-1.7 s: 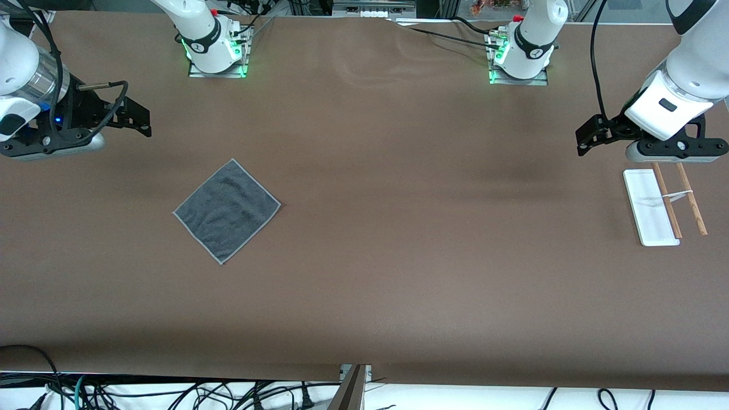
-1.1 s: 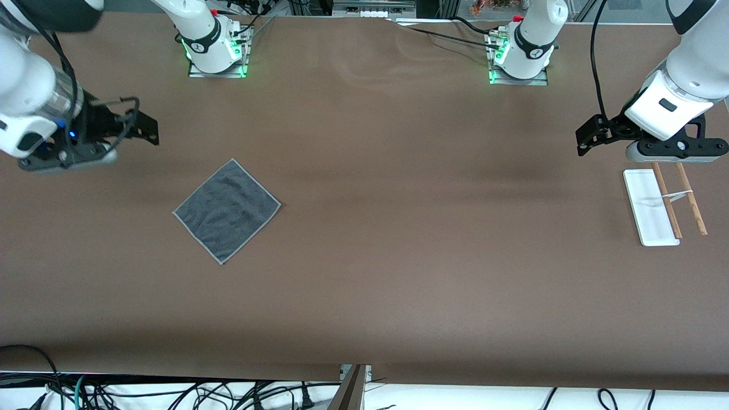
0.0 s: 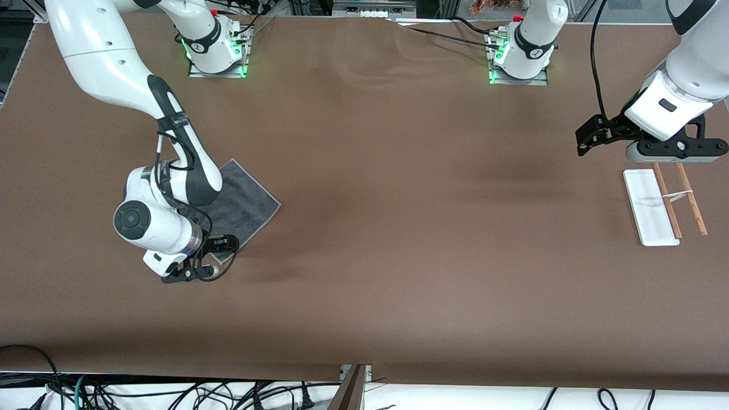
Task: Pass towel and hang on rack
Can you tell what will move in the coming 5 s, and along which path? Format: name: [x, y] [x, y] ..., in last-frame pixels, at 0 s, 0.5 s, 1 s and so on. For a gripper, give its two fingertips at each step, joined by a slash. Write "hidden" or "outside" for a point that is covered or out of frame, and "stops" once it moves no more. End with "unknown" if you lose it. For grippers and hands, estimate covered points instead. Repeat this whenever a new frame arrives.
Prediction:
grey and pink towel: [227, 211] [227, 211] [227, 211] [227, 211] [228, 211] [231, 218] [256, 212] [318, 195] [378, 177] [406, 165] [429, 153]
robot's left gripper: [580, 151]/[626, 152] [580, 151]/[626, 152] [580, 151]/[626, 152] [580, 151]/[626, 152] [580, 151]/[626, 152] [580, 151]/[626, 152] [579, 151]/[624, 152] [555, 151]/[598, 157] [498, 142]/[530, 160] [471, 138]/[491, 172] [452, 141]/[462, 180]
robot's right gripper: [203, 254]/[233, 250] [205, 263]/[234, 258] [213, 263]/[229, 260] [219, 263]/[220, 263] [216, 256]/[217, 256] [207, 238]/[208, 237] [235, 204]/[235, 204] [292, 167]/[293, 167] [361, 146]/[362, 146] [412, 126]/[413, 127] [421, 122]/[421, 123]

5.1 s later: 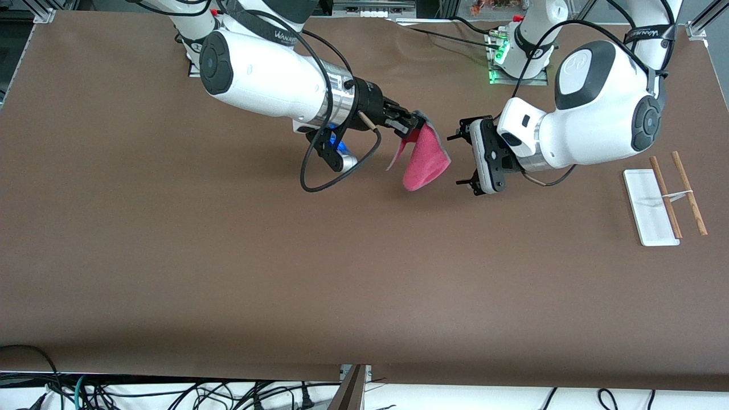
grey and pink towel: [423, 156] [423, 157] [418, 160] [418, 157] [414, 164] [426, 189] [500, 214] [589, 217] [629, 211] [649, 208] [670, 204]
robot's left gripper: [451, 140]/[459, 180] [444, 139]/[450, 179] [437, 153]/[439, 175] [437, 164]/[437, 165] [437, 164]/[437, 165] [447, 169]/[447, 169] [524, 186]/[524, 187] [636, 193]/[636, 193] [713, 187]/[713, 187] outside outside
robot's right gripper: [420, 122]/[421, 123] [420, 123]/[421, 123] [420, 123]/[421, 123] [420, 123]/[421, 123] [418, 123]/[423, 127] [377, 141]/[399, 167] [281, 174]/[309, 191] [172, 165]/[208, 166] [118, 150]/[160, 149] stops

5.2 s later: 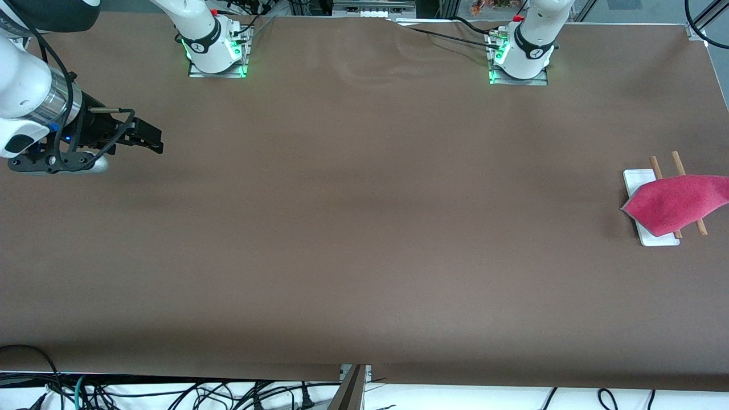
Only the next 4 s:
robot's left gripper: outside outside outside outside outside [625, 168]/[663, 191] [552, 153]/[596, 156] [583, 157]/[627, 159] [584, 156]/[627, 158]

